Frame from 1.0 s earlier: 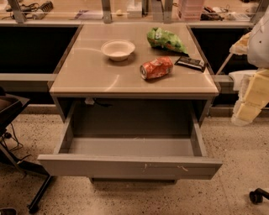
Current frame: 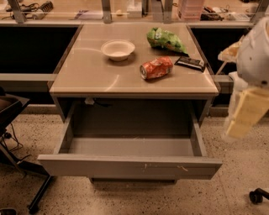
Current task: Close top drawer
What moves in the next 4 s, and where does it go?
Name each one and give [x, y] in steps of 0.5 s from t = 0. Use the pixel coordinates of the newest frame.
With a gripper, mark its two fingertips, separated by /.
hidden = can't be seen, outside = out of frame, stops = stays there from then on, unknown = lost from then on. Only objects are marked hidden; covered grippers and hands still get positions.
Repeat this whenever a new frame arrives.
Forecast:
gray top drawer: [132, 139] [132, 139] [132, 139] [132, 139] [132, 139] [132, 135] [132, 127] [131, 120] [132, 114]
robot gripper with yellow fingers: [219, 57]/[227, 139] [204, 95]/[208, 181] [187, 139]/[187, 213] [180, 178]/[182, 213] [175, 188]/[176, 213] [181, 173]/[178, 213] [185, 156]/[179, 205] [172, 150]/[164, 195] [158, 144]/[149, 184]

